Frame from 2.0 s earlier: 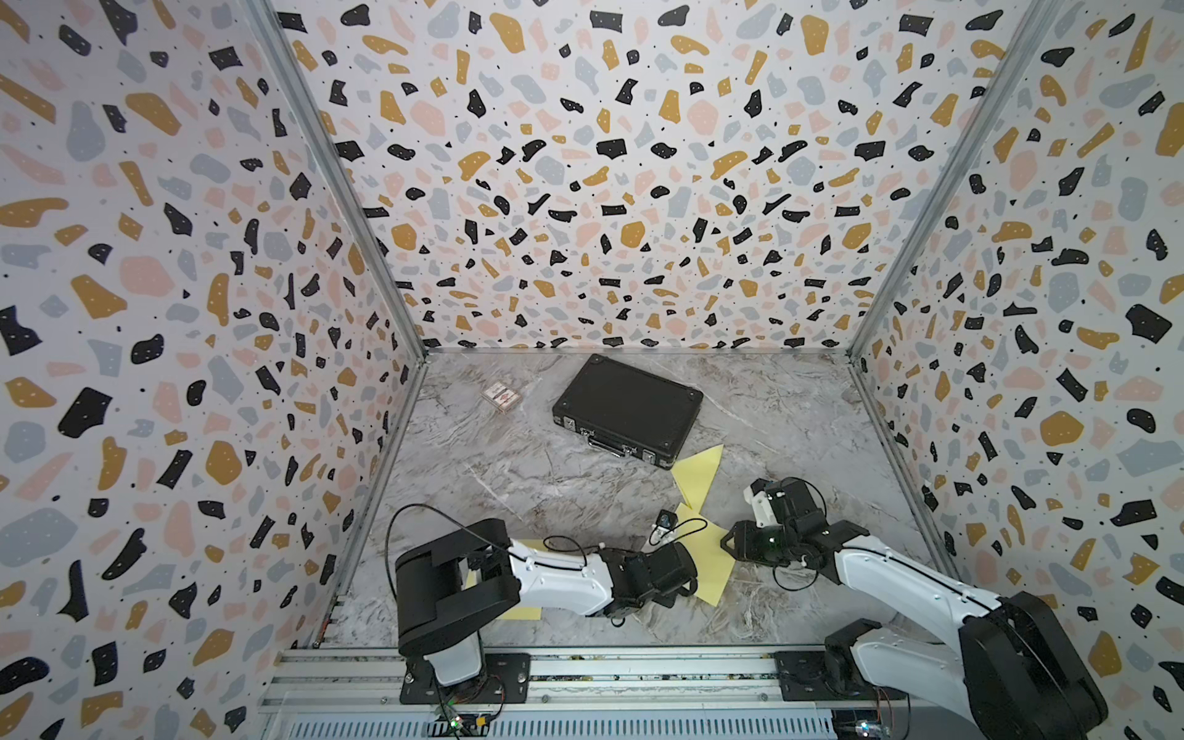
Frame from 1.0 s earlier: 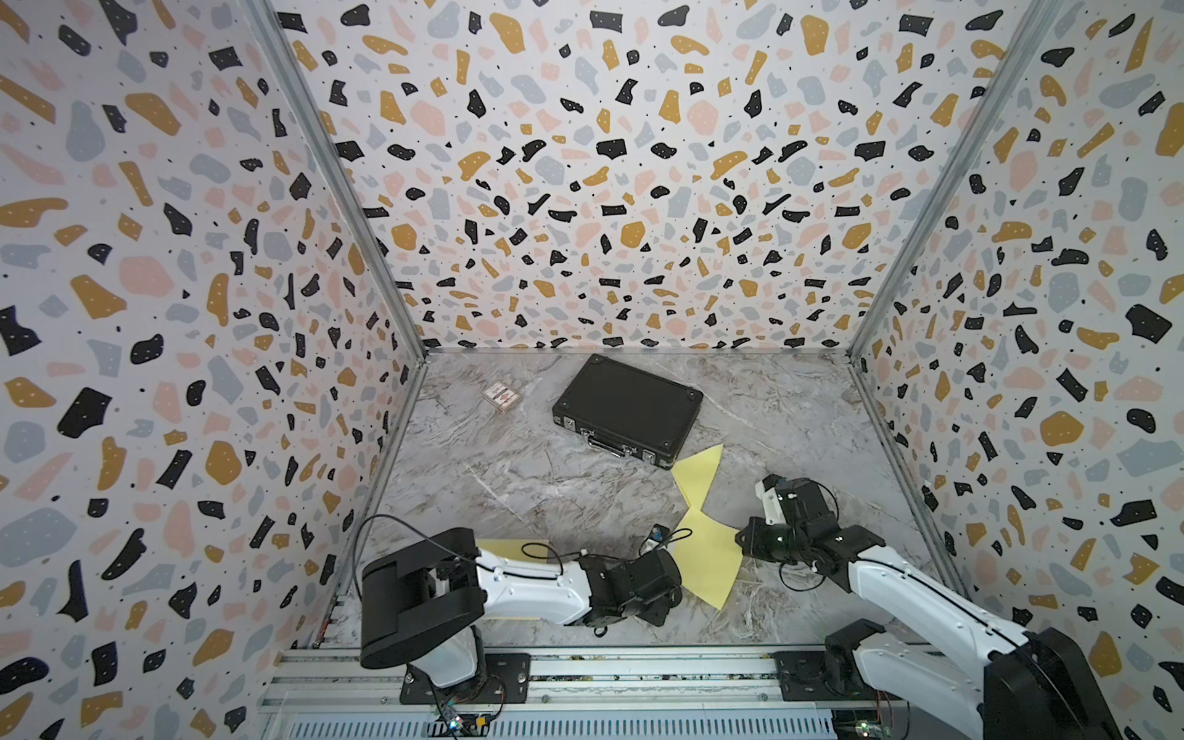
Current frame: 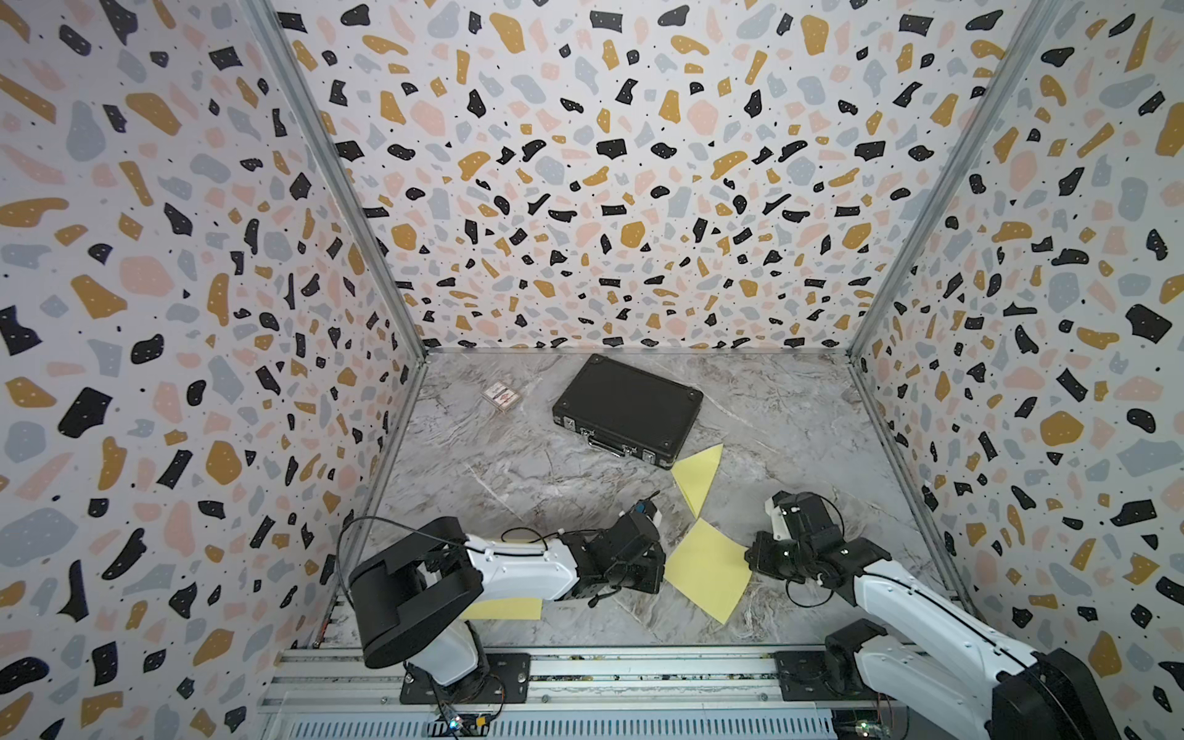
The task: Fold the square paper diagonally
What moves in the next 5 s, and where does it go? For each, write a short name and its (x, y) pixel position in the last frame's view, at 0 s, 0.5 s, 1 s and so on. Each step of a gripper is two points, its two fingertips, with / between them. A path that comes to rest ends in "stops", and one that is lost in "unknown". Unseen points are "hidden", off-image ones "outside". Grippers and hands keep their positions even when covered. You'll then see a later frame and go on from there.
robot's right gripper: (745, 556)/(747, 557) (746, 556)/(747, 557) (746, 556)/(747, 557) (746, 556)/(747, 556) (731, 558)/(732, 558) (715, 554)/(716, 554) (703, 557)/(705, 557) (695, 557)/(696, 557) stops

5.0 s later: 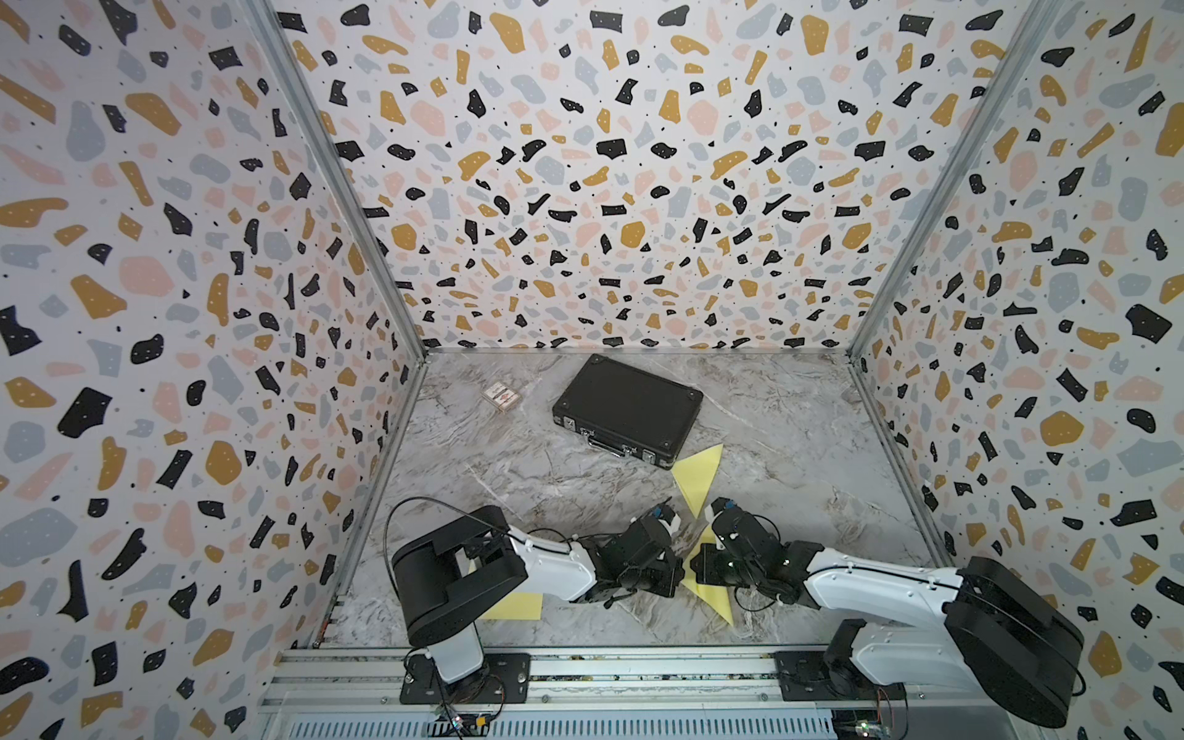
robot's right gripper: (691, 565)/(692, 565) (691, 566)/(692, 566) (691, 567)/(695, 567) (680, 564)/(698, 565) (680, 564)/(698, 565) (680, 566)/(697, 566) (694, 571)/(697, 571) (694, 571)/(697, 571) (694, 571)/(698, 571) (697, 569)/(708, 570) (699, 555)/(726, 554)

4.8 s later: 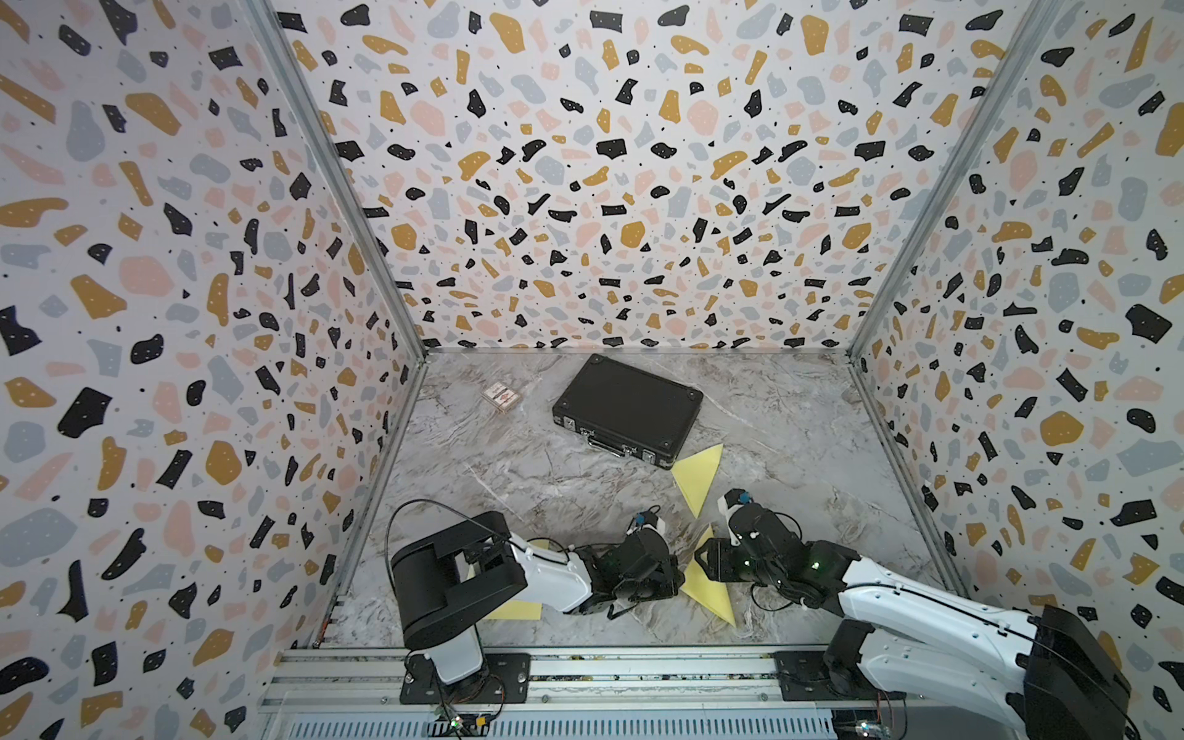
robot's right gripper: (695, 555)/(716, 555) (707, 548)/(742, 547) (714, 553)/(743, 564) (711, 554)/(735, 567) (700, 550)/(721, 562) (698, 551)/(714, 560) stops

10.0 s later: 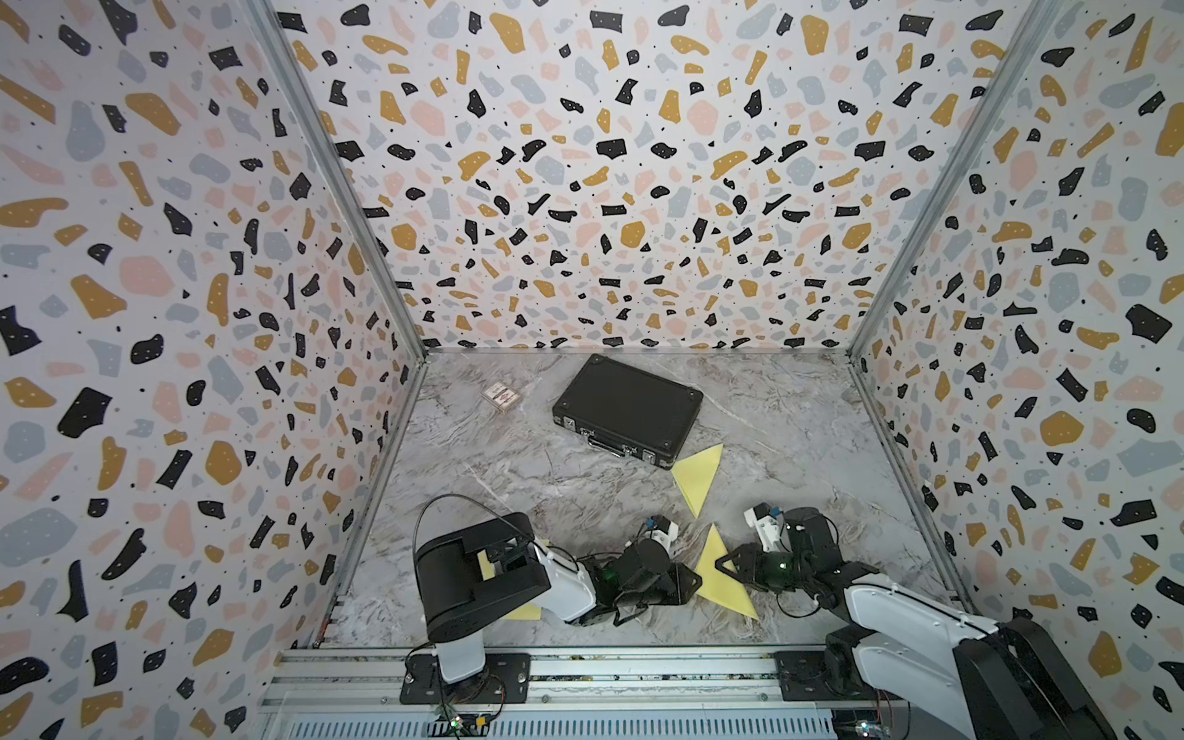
robot's right gripper: (717, 564)/(724, 568) (717, 562)/(729, 567) (719, 569)/(724, 571) (722, 570)/(726, 572) (718, 565)/(727, 569) (726, 572)/(746, 579) (724, 573)/(741, 582) (727, 568)/(739, 575) (726, 563)/(738, 570) (719, 560)/(732, 566) (715, 561)/(728, 566)

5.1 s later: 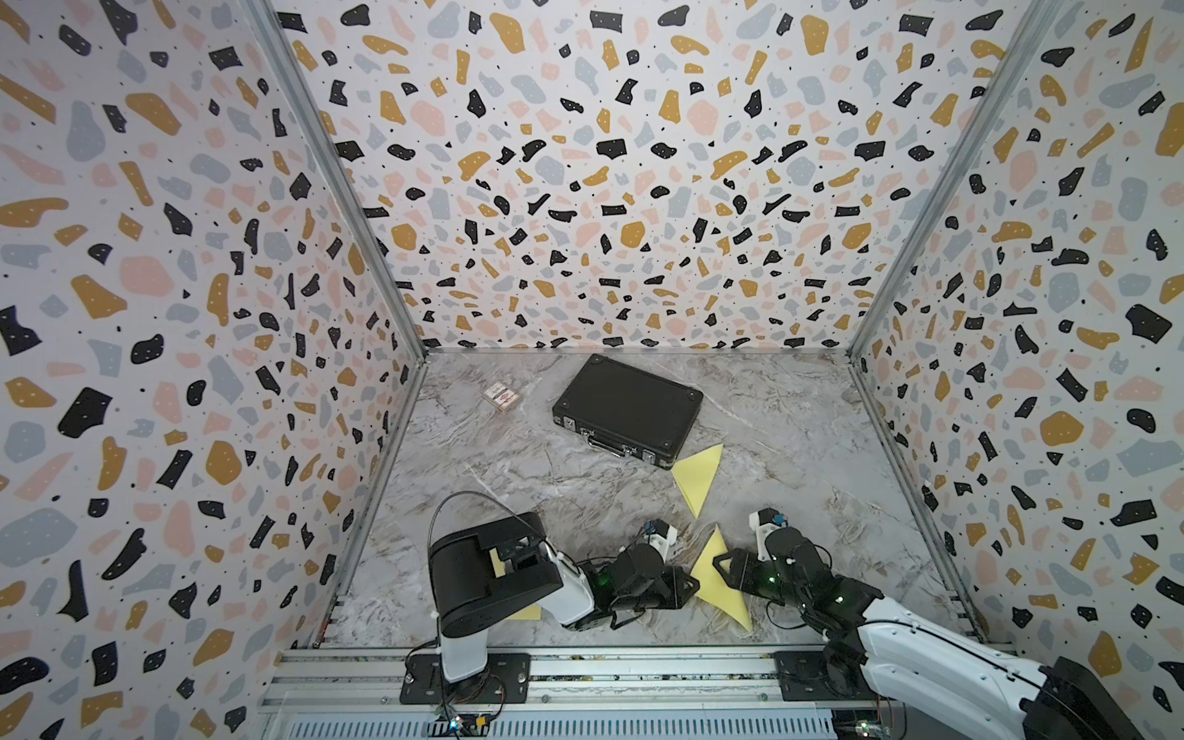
yellow square paper: (720, 581) (718, 581) (721, 582) (724, 583) (727, 585) (727, 583) (727, 583) (735, 580) (747, 575) stops
robot's right gripper: (714, 562)/(731, 568) (722, 568)/(744, 570) (717, 586)/(731, 585) (717, 597)/(731, 594) (720, 600)/(734, 597) (715, 596)/(729, 594) (712, 594)/(726, 593) (716, 591)/(736, 589) (733, 576)/(760, 574) (745, 571)/(794, 570) (741, 563)/(790, 567)

